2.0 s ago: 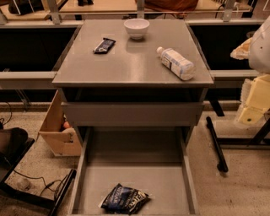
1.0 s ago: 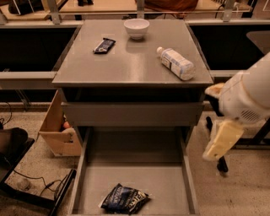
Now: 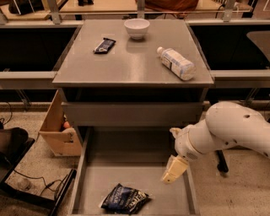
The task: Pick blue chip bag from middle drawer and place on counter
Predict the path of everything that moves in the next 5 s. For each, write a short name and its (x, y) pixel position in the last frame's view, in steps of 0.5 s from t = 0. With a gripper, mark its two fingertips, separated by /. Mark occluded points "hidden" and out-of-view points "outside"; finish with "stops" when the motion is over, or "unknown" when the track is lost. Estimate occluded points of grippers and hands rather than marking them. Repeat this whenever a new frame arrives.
blue chip bag: (125, 200) (125, 200) (125, 200) (125, 200) (125, 200) (124, 201) (123, 204) (122, 203) (125, 197) (131, 189) (140, 172)
robot gripper: (165, 181)/(171, 130) (152, 186)/(159, 143) (140, 191)/(147, 155) (129, 197)/(136, 167) (123, 206)/(131, 179) (120, 213)/(128, 189) (119, 214)/(127, 193) (120, 211)/(125, 199) (123, 202)/(127, 194) (129, 190)/(131, 184) (137, 173)/(139, 166)

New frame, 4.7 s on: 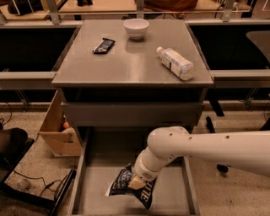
blue chip bag: (133, 186) (143, 165) (147, 149) (149, 132) (150, 103) (143, 80) (134, 56) (124, 36) (120, 30) (119, 33) (118, 52)
robot gripper: (130, 186)/(132, 181) (140, 166)/(142, 158) (144, 150)/(147, 141) (146, 132)/(148, 122) (148, 105)/(149, 94) (141, 82)/(142, 73) (132, 57)/(133, 49) (122, 37)/(123, 30) (117, 31)/(119, 25) (117, 30)/(118, 20) (116, 37)/(118, 14)

